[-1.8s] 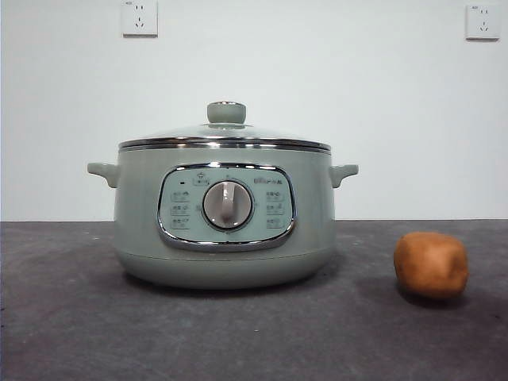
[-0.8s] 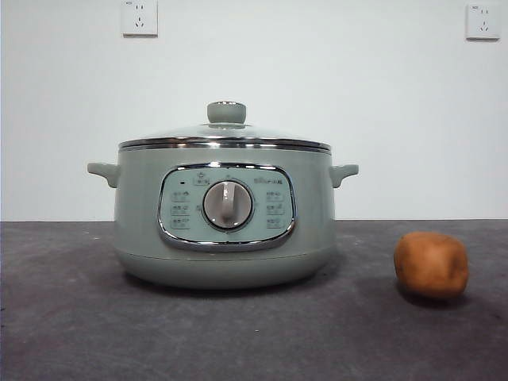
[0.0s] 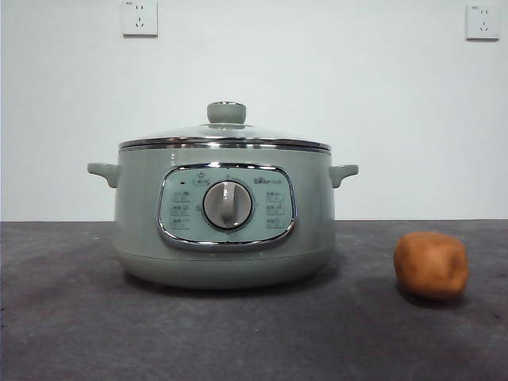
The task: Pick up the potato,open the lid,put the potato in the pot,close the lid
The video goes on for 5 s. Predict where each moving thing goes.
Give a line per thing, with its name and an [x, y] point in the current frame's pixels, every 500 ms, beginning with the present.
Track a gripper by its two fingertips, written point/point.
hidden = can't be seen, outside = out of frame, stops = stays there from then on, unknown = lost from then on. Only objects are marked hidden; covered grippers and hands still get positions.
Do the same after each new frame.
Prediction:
brown potato: [430, 265] [430, 265] [430, 265] [430, 265] [439, 259] [477, 201] [506, 80] [506, 69] [506, 64] [416, 52] [255, 96]
glass pot lid with green knob: [225, 133] [225, 133] [225, 133] [225, 133] [225, 133] [225, 133] [225, 133] [225, 133] [225, 133] [170, 87] [77, 91]
left gripper: outside outside [0, 160]/[50, 111] [0, 167]/[55, 117] [9, 155]/[65, 103] [71, 110]/[129, 58] [196, 86]/[248, 58] [204, 118]/[255, 110] [210, 122]/[246, 120] [160, 65]/[191, 68] [66, 70]/[98, 75]
right gripper: outside outside [440, 115]/[506, 145] [403, 213]/[498, 233] [398, 267]/[491, 280] [443, 210]/[501, 218] [506, 80]/[506, 93] [506, 67]/[506, 80] [501, 66]/[506, 76] [381, 57]/[440, 65] [224, 103]/[268, 124]

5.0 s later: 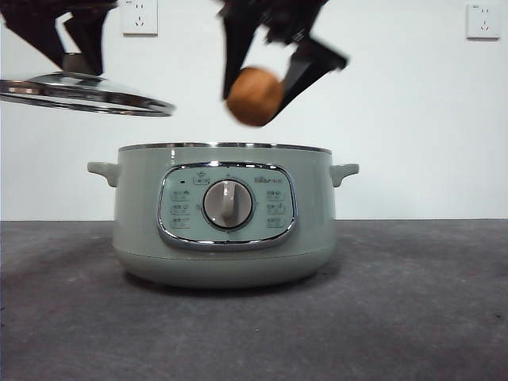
glass pot lid with green knob: [78, 91] [52, 93] [53, 95] [115, 91] [193, 90] [217, 124] [225, 132] stops
left gripper: [67, 70]/[99, 75] [39, 73]/[71, 75] [39, 74]/[73, 77] [101, 67]/[136, 69] [174, 65]/[212, 64] [201, 106]/[238, 106] [211, 121]/[245, 119] [204, 110]/[252, 103] [148, 46]/[201, 39] outside outside
right gripper: [225, 99]/[268, 121] [206, 181]/[254, 190] [184, 160]/[255, 172] [250, 29]/[318, 34] outside outside outside outside outside outside outside

